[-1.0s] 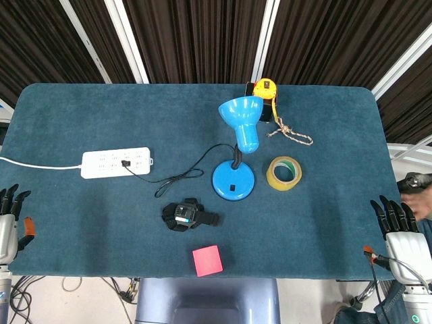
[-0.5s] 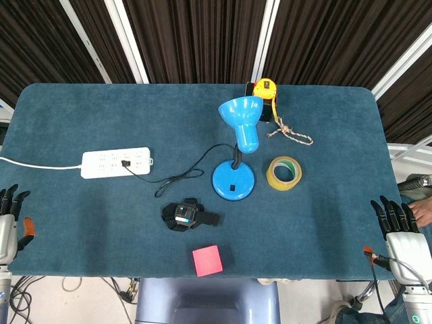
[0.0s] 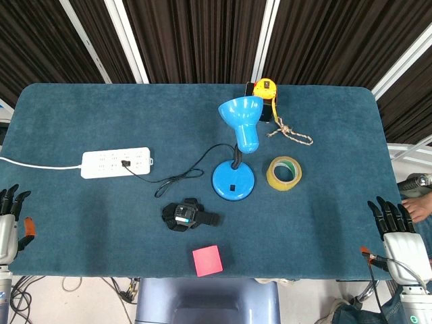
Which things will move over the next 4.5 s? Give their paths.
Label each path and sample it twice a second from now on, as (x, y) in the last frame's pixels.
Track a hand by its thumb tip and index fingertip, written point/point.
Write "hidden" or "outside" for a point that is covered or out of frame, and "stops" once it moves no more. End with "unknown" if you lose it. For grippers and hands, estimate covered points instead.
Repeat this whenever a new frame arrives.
right robot hand: (362, 248)/(369, 202) (329, 239)/(324, 191) (280, 216)/(270, 187) (255, 211)/(244, 187) (247, 209)/(237, 186) (243, 210)/(232, 187) (243, 212)/(232, 187) (244, 214)/(232, 189) (244, 212)/(232, 188) (295, 209)/(293, 173)

